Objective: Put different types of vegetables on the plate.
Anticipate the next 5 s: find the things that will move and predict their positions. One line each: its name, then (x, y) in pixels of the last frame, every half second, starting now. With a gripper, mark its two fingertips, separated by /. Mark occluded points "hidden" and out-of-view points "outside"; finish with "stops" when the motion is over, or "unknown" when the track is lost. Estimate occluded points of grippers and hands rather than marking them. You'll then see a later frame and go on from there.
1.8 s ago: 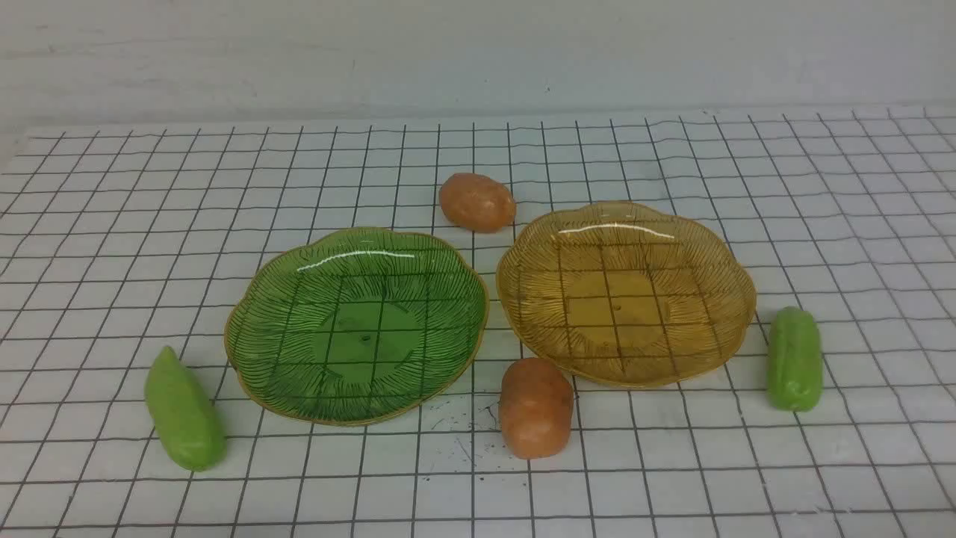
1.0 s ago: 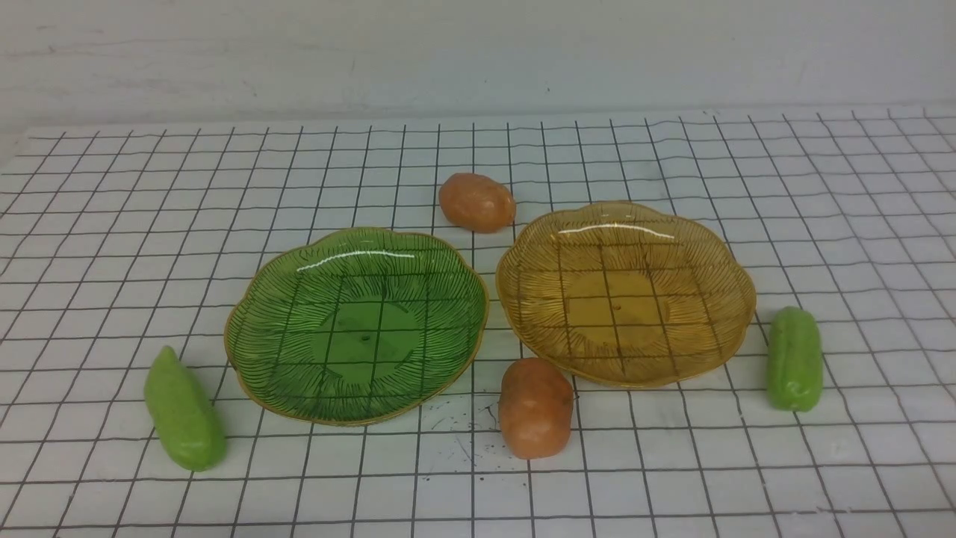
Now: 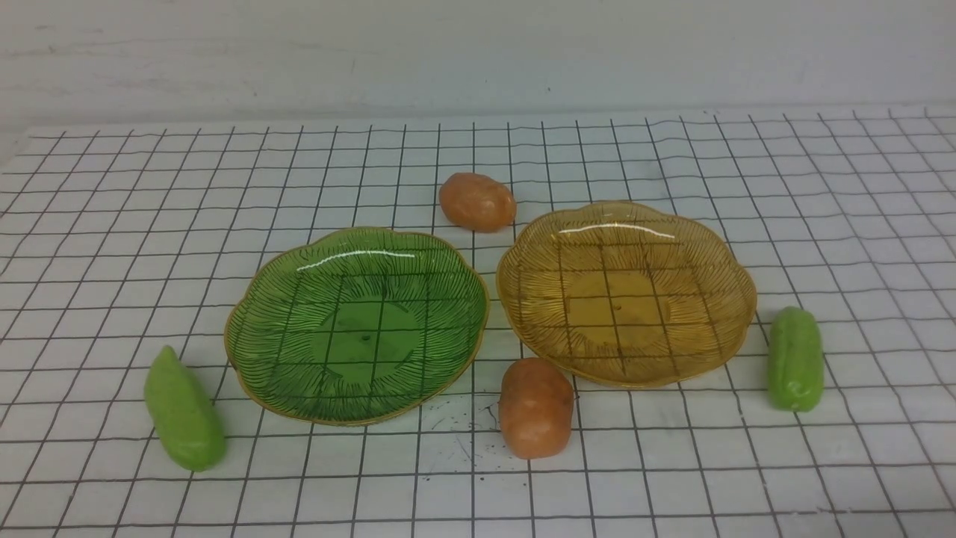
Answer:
green gourd: (184, 411) (184, 411) (184, 411) (184, 411) (180, 414) (160, 410) (228, 308) (308, 276) (299, 315) (282, 327) (282, 327)
green gourd: (795, 359) (795, 359) (795, 359) (795, 359) (795, 359) (795, 359) (795, 359) (795, 359) (801, 363) (685, 312) (500, 259)
robot's left gripper: outside (111, 323)/(111, 323) (253, 356)/(253, 356) (122, 356)/(126, 354) (138, 409)/(214, 387) (137, 432)/(199, 419) (201, 264)/(242, 256) (305, 294)/(345, 290) (303, 272)/(356, 267) (250, 180)/(250, 180) (187, 290)/(187, 290)
robot's right gripper: outside outside outside outside outside outside outside (863, 319)/(892, 321) (768, 361)/(842, 374) (793, 303)/(840, 317) (439, 267)/(479, 271)

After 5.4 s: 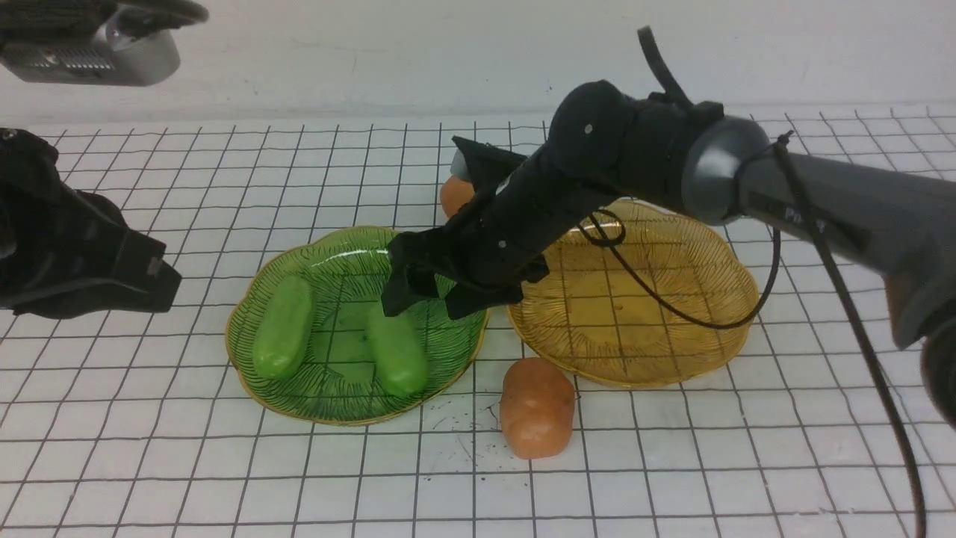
green gourd: (394, 341) (359, 349) (330, 356) stops
brown potato: (535, 407) (535, 407) (535, 407) (535, 407) (566, 356) (597, 305) (628, 271) (664, 302) (677, 286) (651, 259) (645, 244)
robot's left gripper: (166, 291)/(166, 291) (150, 287)/(150, 287) (150, 287)/(150, 287) (150, 287)/(150, 287) (150, 287)/(150, 287) (150, 287)/(150, 287) (150, 287)/(150, 287) (162, 276)/(162, 276) (227, 249)/(227, 249) (323, 128)/(323, 128) (453, 132)/(471, 132)
robot's right gripper: (387, 304)/(444, 306) (492, 270)/(552, 263) (518, 432)/(584, 416) (497, 429)/(567, 417) (494, 414)/(560, 402) (504, 415)/(561, 399) (620, 250)/(681, 235) (654, 273)/(719, 267) (641, 221)/(697, 213) (800, 24)/(807, 23) (884, 168)/(884, 167)

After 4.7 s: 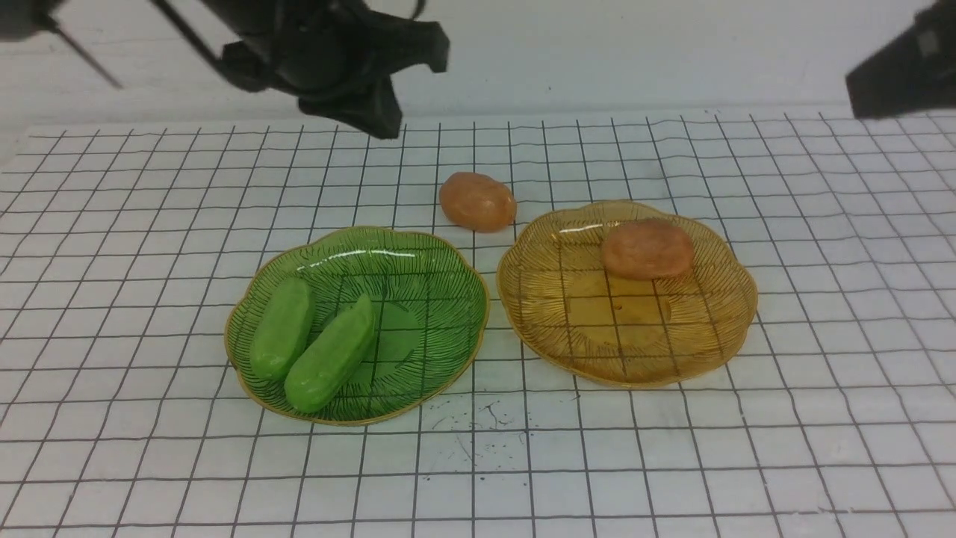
brown potato: (476, 202) (476, 202) (476, 202) (474, 201) (472, 200) (478, 165) (484, 129) (573, 241) (661, 298) (656, 347) (642, 337)
robot's left gripper: (393, 127)/(394, 127) (450, 145)/(498, 145) (438, 173)/(499, 164) (445, 194)/(501, 177) (445, 199)/(494, 180) (449, 195)/(494, 180) (449, 106)/(501, 96) (550, 237)/(591, 239) (542, 211)/(590, 219) (450, 4)/(450, 4) (253, 228)/(253, 228)
robot's right gripper: (861, 93)/(861, 93) (873, 169)/(873, 169) (856, 170)/(856, 170) (854, 170)/(855, 170) (854, 169)/(854, 169) (854, 170)/(854, 170) (853, 170)/(853, 170) (842, 170)/(842, 170) (913, 152)/(913, 152) outside outside

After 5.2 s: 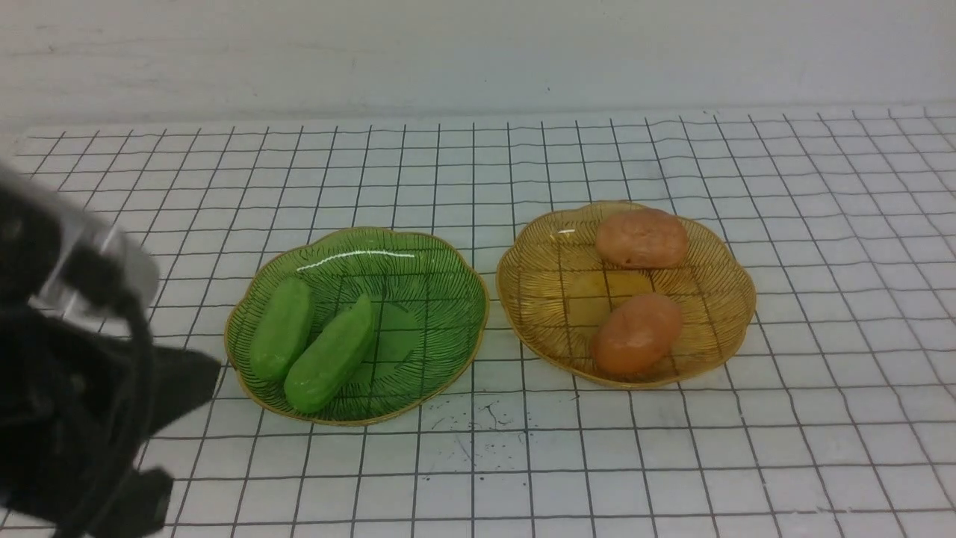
robot's left gripper: (217, 351)/(217, 351) (140, 448)/(140, 448) (127, 416)/(127, 416) (43, 487)/(43, 487) outside stops

